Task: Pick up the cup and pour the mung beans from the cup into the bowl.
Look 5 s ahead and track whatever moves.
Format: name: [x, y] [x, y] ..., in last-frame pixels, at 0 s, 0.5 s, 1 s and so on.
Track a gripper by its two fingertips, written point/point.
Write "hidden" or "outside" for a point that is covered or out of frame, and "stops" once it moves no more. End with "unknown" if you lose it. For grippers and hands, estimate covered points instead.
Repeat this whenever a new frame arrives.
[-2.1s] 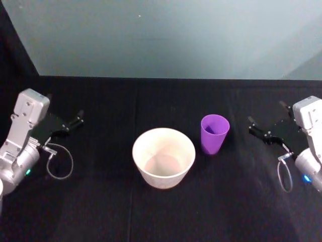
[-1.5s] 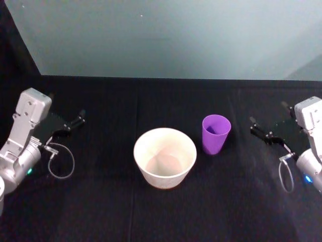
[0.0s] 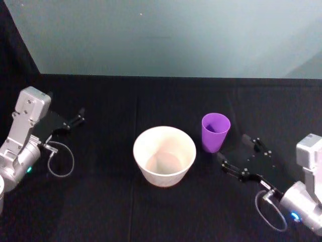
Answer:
purple plastic cup: [214, 134] [213, 132] [213, 132] [212, 132] [212, 132] [214, 124] [218, 105] [223, 86] [229, 67] [234, 57] [234, 57]
robot's right gripper: [211, 155]/[235, 136] [198, 140]/[223, 124] [192, 132]/[217, 117] [190, 128]/[215, 114] [190, 128]/[215, 114] [192, 126]/[212, 115] [195, 119]/[214, 107] [199, 88]/[219, 76] [206, 55]/[229, 42] stops

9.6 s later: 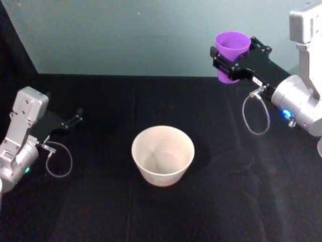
purple plastic cup: [231, 57] [231, 57] [232, 58] [232, 59] [233, 59] [234, 59] [230, 58] [217, 61] [204, 76] [197, 94] [195, 106]
green mung beans: hidden hidden hidden hidden hidden hidden hidden hidden hidden [202, 98] [197, 110]
robot's right gripper: [207, 52]/[230, 40] [207, 52]/[230, 40] [207, 52]/[230, 40] [207, 53]/[230, 40] [207, 52]/[230, 40] [207, 53]/[230, 40] [205, 51]/[228, 38] [190, 61]/[211, 45] [181, 88]/[197, 65] [179, 107]/[188, 81] [181, 115]/[183, 91]

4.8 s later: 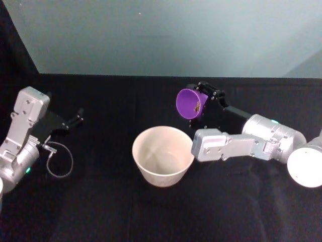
purple plastic cup: [193, 103] [197, 110] [196, 117] [195, 115] [195, 113] [194, 111] [193, 109] [192, 107] [196, 105] [209, 97] [220, 103]
green mung beans: [198, 107] [196, 115] [191, 125] [181, 136] [172, 146] [163, 157] [163, 159] [162, 162] stops
robot's right gripper: [180, 113]/[184, 88] [183, 118]/[183, 95] [181, 125]/[178, 105] [182, 122]/[177, 104] [180, 121]/[173, 104] [181, 122]/[172, 106] [180, 120]/[170, 107] [180, 115]/[168, 105] [181, 113]/[177, 94] [190, 104]/[201, 79] [197, 105]/[215, 88]

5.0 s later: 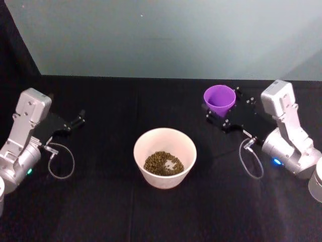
purple plastic cup: [220, 103] [220, 108] [221, 103] [222, 114] [217, 127] [216, 135] [217, 138] [218, 142] stops
robot's right gripper: [197, 105]/[215, 88] [197, 107]/[215, 91] [198, 102]/[216, 88] [200, 113]/[216, 100] [194, 128]/[209, 113] [198, 133]/[213, 118] [198, 135]/[213, 120] [198, 140]/[213, 126] [195, 141]/[210, 127] [194, 143]/[213, 124] [195, 142]/[215, 123]

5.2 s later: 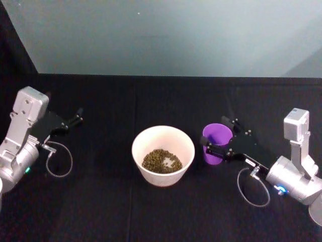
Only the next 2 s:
robot's right gripper: [197, 139]/[217, 120] [210, 123]/[232, 105] [255, 99]/[283, 94] [265, 96]/[295, 94] [266, 96]/[296, 94]

